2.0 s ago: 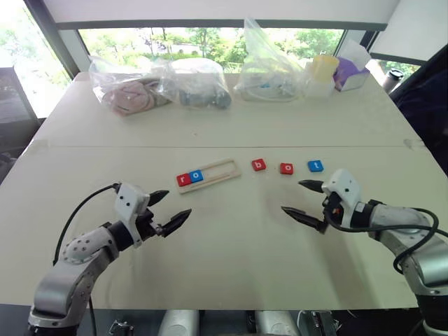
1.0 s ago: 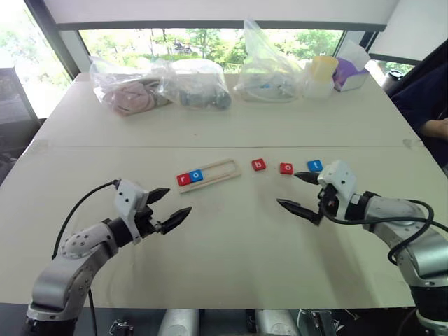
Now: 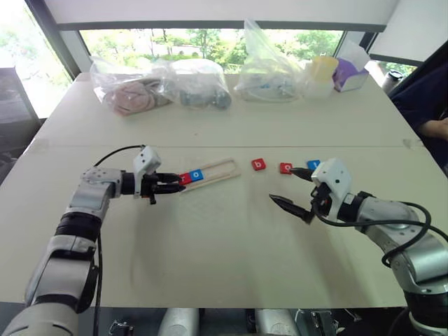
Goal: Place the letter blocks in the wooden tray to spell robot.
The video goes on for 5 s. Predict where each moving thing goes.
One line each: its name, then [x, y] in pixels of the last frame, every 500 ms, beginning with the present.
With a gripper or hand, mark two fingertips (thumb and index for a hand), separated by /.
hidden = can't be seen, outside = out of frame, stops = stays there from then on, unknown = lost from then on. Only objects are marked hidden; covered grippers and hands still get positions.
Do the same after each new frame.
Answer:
wooden tray: [208, 176] [208, 176] [208, 176] [207, 176] [210, 180] [218, 191] [240, 210] [243, 212] stops
red letter r block: [183, 179] [183, 179] [183, 179] [183, 179] [185, 183] [193, 192] [213, 207] [216, 209] stops
blue letter o block: [196, 176] [196, 176] [196, 176] [195, 176] [198, 180] [205, 190] [227, 207] [230, 209] stops
red letter o block: [286, 168] [286, 168] [286, 168] [286, 168] [286, 168] [286, 168] [286, 168] [286, 168] [286, 168] [276, 167] hidden
left gripper: [181, 178]/[186, 188] [182, 165]/[190, 185] [184, 167]/[192, 189] [185, 171]/[193, 193] [187, 174]/[195, 197] [195, 183]/[200, 206] [217, 196]/[218, 223] [220, 198]/[221, 225] [223, 199]/[224, 228] [179, 199]/[186, 226] [173, 181]/[190, 204]
right gripper: [288, 170]/[269, 195] [289, 170]/[269, 194] [287, 170]/[267, 194] [286, 171]/[266, 195] [286, 169]/[265, 194] [286, 168]/[265, 194] [292, 165]/[271, 190] [291, 164]/[271, 190] [290, 163]/[271, 189] [268, 159]/[249, 178] [249, 160]/[242, 169]
human hand: outside outside outside outside outside outside outside outside [447, 134]/[444, 148] [441, 120]/[437, 143] [447, 122]/[445, 144]

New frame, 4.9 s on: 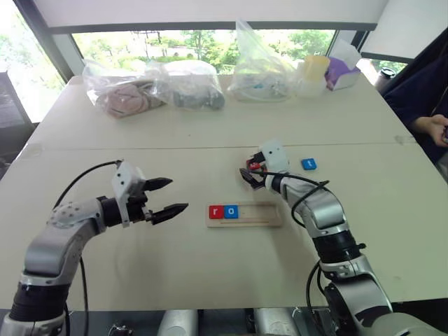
red letter b block: [253, 165] [255, 163] [303, 186] [311, 209] [311, 215] [312, 215] [307, 212] [279, 200] [253, 210] [250, 211] [249, 211]
left gripper: [173, 181]/[189, 204] [175, 181]/[193, 203] [187, 188]/[204, 211] [192, 186]/[207, 209] [189, 184]/[205, 207] [183, 185]/[200, 208] [181, 184]/[199, 207] [181, 183]/[199, 206] [187, 188]/[204, 213] stops
right gripper: [249, 161]/[240, 169] [248, 157]/[249, 167] [299, 180]/[296, 190] [307, 201]/[302, 211] [316, 190]/[307, 214] [314, 197]/[312, 226] [310, 204]/[308, 221] [283, 191]/[281, 207] [256, 202]/[255, 218] [252, 202]/[252, 221] [255, 187]/[253, 216]

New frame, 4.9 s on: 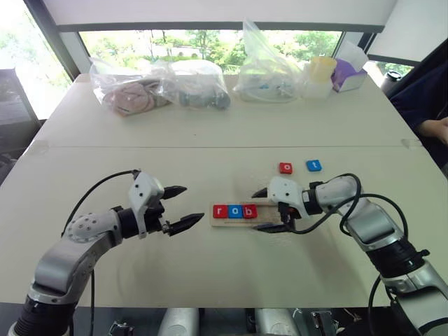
red letter o block: [286, 168] [286, 168] [285, 169] [279, 162] [298, 186] [306, 208] [309, 218] [309, 218] [288, 211] [271, 209] [265, 211]
left gripper: [187, 188]/[205, 213] [188, 186]/[206, 211] [191, 186]/[209, 211] [191, 185]/[209, 209] [193, 184]/[210, 208] [195, 183]/[212, 206] [195, 181]/[212, 205] [192, 182]/[210, 206] stops
right gripper: [251, 197]/[253, 228] [272, 146]/[256, 170] [276, 166]/[270, 174] [274, 154]/[273, 170] [296, 178]/[293, 193] [309, 200]/[293, 219] [311, 200]/[302, 228] [307, 203]/[308, 227] [287, 203]/[288, 221] [270, 201]/[271, 217] [264, 203]/[265, 219]

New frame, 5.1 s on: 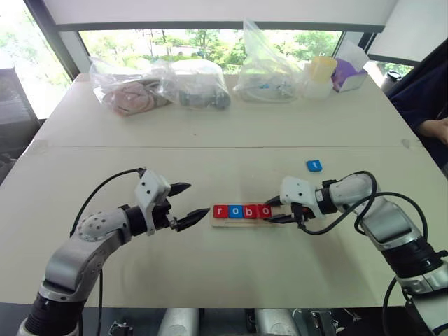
blue letter t block: [314, 165] [314, 165] hidden [313, 165] [314, 172] [318, 194] [321, 215] [321, 219] [320, 218] [299, 213] [281, 210]
left gripper: [192, 185]/[211, 208] [192, 185]/[211, 208] [193, 183]/[212, 207] [196, 182]/[214, 206] [197, 181]/[215, 206] [199, 181]/[216, 205] [200, 181]/[217, 204] [201, 186]/[217, 213] [201, 195]/[213, 227] [201, 195]/[211, 228] [202, 191]/[212, 225]
right gripper: [264, 203]/[265, 220] [262, 197]/[264, 231] [291, 152]/[275, 175] [302, 151]/[291, 169] [308, 156]/[299, 173] [311, 172]/[299, 193] [314, 189]/[299, 213] [315, 199]/[310, 227] [315, 205]/[317, 229] [294, 204]/[296, 221] [277, 202]/[278, 218]

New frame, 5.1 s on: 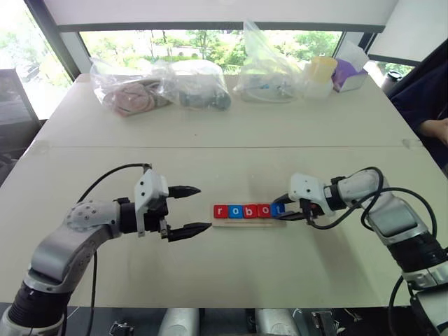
right gripper: [274, 202]/[275, 218] [271, 202]/[273, 219] [271, 203]/[273, 219] [270, 203]/[271, 219] [269, 197]/[271, 228] [260, 189]/[257, 218] [267, 183]/[265, 212] [274, 172]/[267, 198] [299, 184]/[290, 210] [292, 187]/[285, 213] [291, 187]/[285, 215]

